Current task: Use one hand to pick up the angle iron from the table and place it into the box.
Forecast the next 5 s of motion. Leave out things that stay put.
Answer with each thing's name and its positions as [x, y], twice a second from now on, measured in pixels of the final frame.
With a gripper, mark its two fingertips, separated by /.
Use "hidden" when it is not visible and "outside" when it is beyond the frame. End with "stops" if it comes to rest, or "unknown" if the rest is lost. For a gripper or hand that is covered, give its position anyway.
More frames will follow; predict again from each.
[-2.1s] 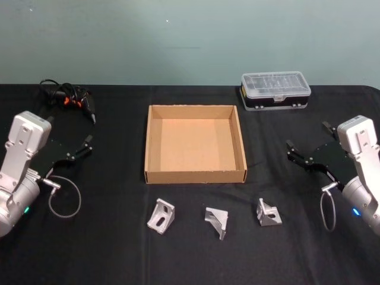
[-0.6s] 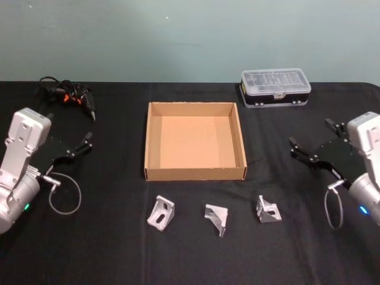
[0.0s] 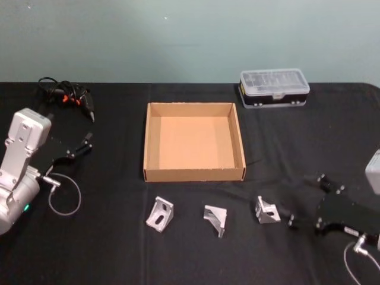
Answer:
silver angle bracket: [268, 212] [268, 212] [268, 212] [268, 211] [268, 211] [268, 209] [268, 208] [268, 208] [266, 177] [237, 139] [213, 126]
robot's right gripper: [284, 210]/[306, 179] [265, 228]/[283, 194] [250, 221]/[269, 190] [249, 221]/[268, 191] [252, 215]/[264, 196] [255, 210]/[262, 199] [258, 208]/[261, 203] [258, 207]/[261, 203] [255, 175]/[258, 171] [226, 134]/[229, 130] [201, 118]/[205, 115]

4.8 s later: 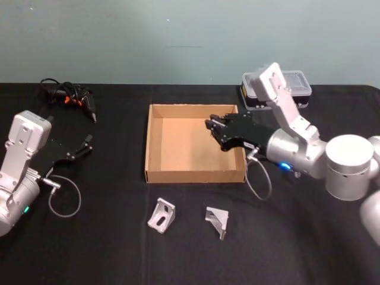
silver angle bracket: [217, 126] [205, 126] [205, 131] [207, 136] [209, 141] stops
robot's right gripper: [208, 120]/[211, 117] [198, 122]/[201, 119] [199, 127]/[202, 124] [194, 129]/[204, 119] [188, 134]/[209, 115] [193, 134]/[216, 113] [213, 155]/[236, 129] [230, 213]/[251, 180] [224, 242]/[242, 208] [212, 241]/[229, 207] [209, 239]/[226, 206]

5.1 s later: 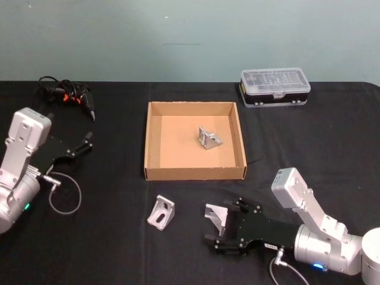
silver angle bracket: [217, 220] [217, 220] [215, 219] [210, 205] [189, 154] [182, 144] [181, 143] [181, 144] [182, 149] [183, 154] [183, 154]
robot's right gripper: [209, 239]/[226, 206] [210, 235]/[224, 209] [212, 231]/[222, 213] [207, 214]/[216, 196] [185, 163]/[196, 147] [175, 152]/[186, 138] [176, 153]/[187, 139] [176, 152]/[186, 139] [174, 154]/[188, 137] [172, 158]/[191, 133] [172, 158]/[192, 132]

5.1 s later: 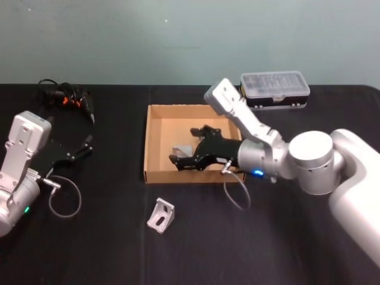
silver angle bracket: [161, 215] [161, 215] [161, 215] [161, 215] [161, 215] [161, 215] [161, 215] [159, 220] [170, 189] [182, 158] [193, 130]
robot's right gripper: [173, 157]/[193, 130] [172, 180]/[191, 148] [159, 229]/[174, 192] [159, 233]/[174, 198] [154, 224]/[171, 190] [154, 223]/[171, 188] [156, 216]/[167, 195] [161, 208]/[164, 202] [163, 204]/[164, 201] [173, 152]/[175, 149] [201, 119]/[203, 117]

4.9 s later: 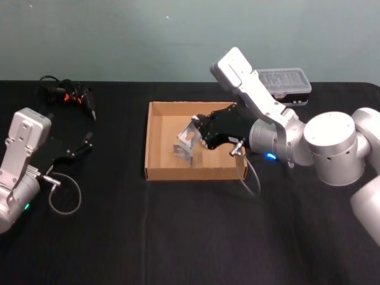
silver angle bracket: [191, 133] [195, 122] [187, 121] [184, 126] [183, 129] stops
robot's right gripper: [198, 123]/[200, 120] [201, 113]/[203, 111] [189, 111]/[191, 109] [188, 113]/[190, 111] [183, 117]/[192, 107] [180, 122]/[199, 101] [200, 130]/[227, 106] [227, 144]/[258, 122] stops

